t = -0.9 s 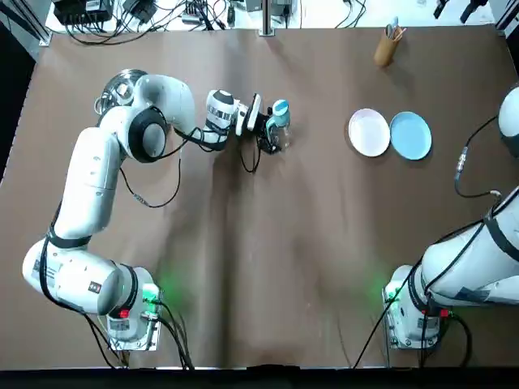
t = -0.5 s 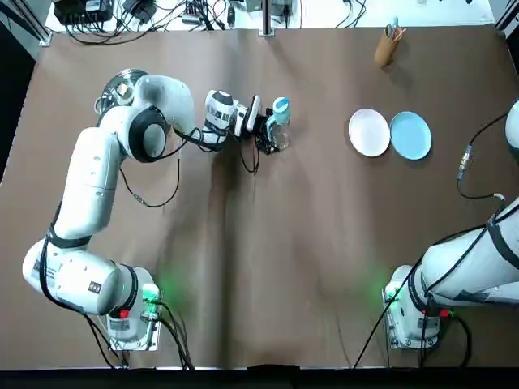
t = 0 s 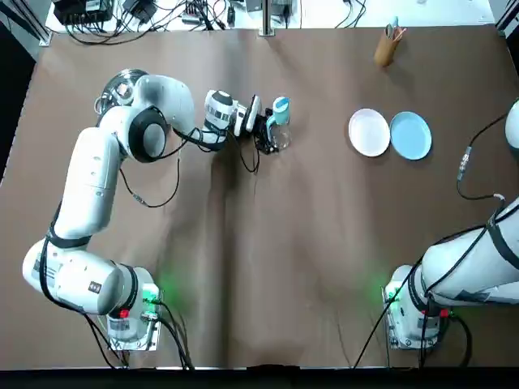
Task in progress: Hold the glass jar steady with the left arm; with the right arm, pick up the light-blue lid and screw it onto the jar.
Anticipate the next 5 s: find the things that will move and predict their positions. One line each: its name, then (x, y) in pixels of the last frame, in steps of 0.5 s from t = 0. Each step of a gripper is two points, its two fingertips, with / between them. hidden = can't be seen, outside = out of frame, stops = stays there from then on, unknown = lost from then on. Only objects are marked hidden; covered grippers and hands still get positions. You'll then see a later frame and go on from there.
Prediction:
left gripper: (285, 130)/(279, 150) (282, 127)/(276, 148) (276, 120)/(270, 141) (269, 108)/(264, 128) (261, 89)/(257, 107) (252, 73)/(249, 92) (240, 67)/(238, 86) (227, 65)/(230, 81) (211, 64)/(224, 68) (179, 66)/(198, 70) (157, 55)/(178, 60)

